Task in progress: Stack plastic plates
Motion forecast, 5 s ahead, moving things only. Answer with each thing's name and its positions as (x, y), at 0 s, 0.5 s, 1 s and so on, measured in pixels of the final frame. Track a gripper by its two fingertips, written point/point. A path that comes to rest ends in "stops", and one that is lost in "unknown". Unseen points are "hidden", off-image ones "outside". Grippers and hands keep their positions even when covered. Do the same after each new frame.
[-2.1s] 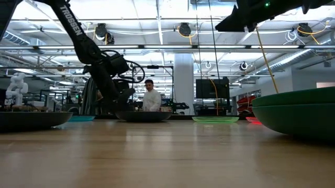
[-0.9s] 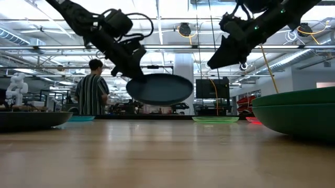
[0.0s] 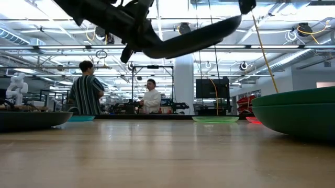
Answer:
dark blue plate: (192, 40) (196, 16) (233, 17) (262, 30) (285, 53) (300, 67) (305, 73) (314, 83) (322, 93) stops
robot's left gripper: (167, 49)/(167, 49) (167, 35)/(167, 35) (179, 35)/(179, 35) (222, 45)/(222, 45) (241, 61)/(241, 61) (243, 64)/(245, 63) (244, 62)/(247, 61) (240, 65)/(251, 57) (224, 50)/(237, 42) (158, 37)/(163, 39) (116, 40)/(117, 45)
robot's right gripper: outside outside outside outside outside outside outside outside outside outside outside/(217, 10)

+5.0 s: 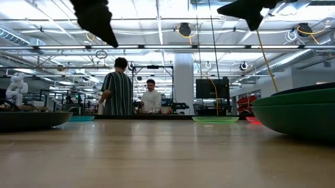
dark gray plate: (24, 121) (24, 121) (24, 121) (24, 121) (24, 121) (24, 121) (24, 119) (24, 109) (28, 116) (37, 120) (52, 52)
robot's left gripper: (116, 40)/(117, 45) (103, 19)/(93, 13) outside outside outside outside outside outside outside stops
robot's right gripper: outside/(217, 10) (173, 12)/(177, 22) (123, 29)/(130, 37) (89, 49)/(99, 56) (69, 84)/(81, 89) (70, 107)/(83, 111) (65, 116)/(78, 119) (64, 120)/(77, 123) (68, 120)/(73, 121) (77, 109)/(77, 109) (90, 61)/(90, 61)

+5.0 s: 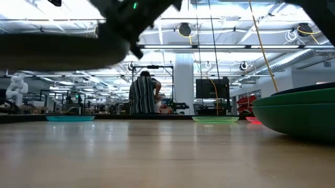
dark gray plate: (52, 52) (82, 12) (153, 1) (223, 19) (284, 52) (313, 71) (317, 76) (319, 82) (321, 88) stops
robot's left gripper: outside outside outside outside outside outside outside outside outside outside (115, 0)/outside
robot's right gripper: (90, 61)/(90, 61) (118, 22)/(118, 22) outside (235, 23)/(235, 23) (280, 64)/(280, 64) (294, 83)/(293, 84) (299, 83)/(297, 86) (299, 77)/(294, 85) (304, 84)/(302, 91) (280, 75)/(280, 81) (248, 54)/(249, 60)

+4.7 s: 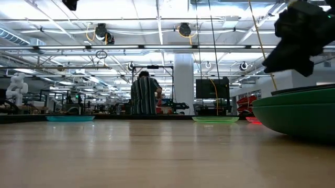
translucent light green plate: (216, 120) (216, 120) (216, 120) (216, 120) (216, 120) (216, 120) (216, 120) (215, 119) (212, 114) (210, 105) (207, 97)
robot's left gripper: outside (120, 12)/(120, 6) (121, 29)/(123, 27) stops
robot's right gripper: (265, 62)/(266, 69) (238, 56)/(240, 61) (231, 73)/(235, 75) (224, 89)/(228, 90) (204, 100)/(209, 100) (202, 116)/(208, 115) (200, 121)/(206, 120) (199, 120)/(203, 119) (198, 126)/(200, 125) (197, 118)/(197, 118) (196, 91)/(196, 91)

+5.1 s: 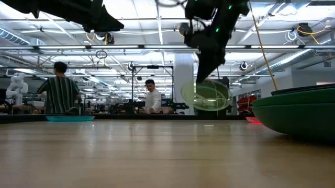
translucent light green plate: (206, 95) (226, 63) (287, 51) (319, 60) (324, 72) (325, 73) hidden hidden hidden hidden hidden
robot's left gripper: (120, 29)/(124, 27) (120, 29)/(124, 27) (120, 29)/(124, 26) (120, 30)/(124, 27) (120, 31)/(123, 29) (120, 31)/(123, 29) (115, 45)/(119, 42) (88, 87)/(96, 86) (90, 99)/(96, 101) (87, 103)/(93, 105) (78, 105)/(84, 107)
robot's right gripper: (198, 83)/(198, 83) (226, 41)/(226, 41) (301, 8)/(301, 8) outside outside outside (299, 32)/(290, 40) (259, 49)/(254, 48) (235, 48)/(232, 44) (220, 43)/(218, 39) (217, 39)/(216, 37)

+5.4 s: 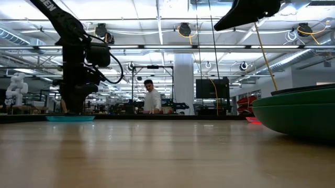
robot's left gripper: (73, 110)/(78, 113) (69, 114)/(75, 116) (65, 122)/(69, 125) (66, 121)/(69, 124) (69, 122)/(69, 123) (73, 115)/(74, 115) (84, 112)/(84, 113) (85, 111)/(85, 111) (85, 109)/(84, 109) (87, 78)/(87, 79) (84, 71)/(84, 71)
robot's right gripper: (215, 27)/(214, 27) (215, 26)/(213, 26) (214, 25)/(213, 26) (214, 25)/(213, 26) (214, 25)/(213, 26) (214, 25)/(213, 26) (207, 47)/(211, 52) (175, 61)/(181, 67) (155, 70)/(161, 76) (143, 74)/(149, 79) (143, 74)/(149, 78)

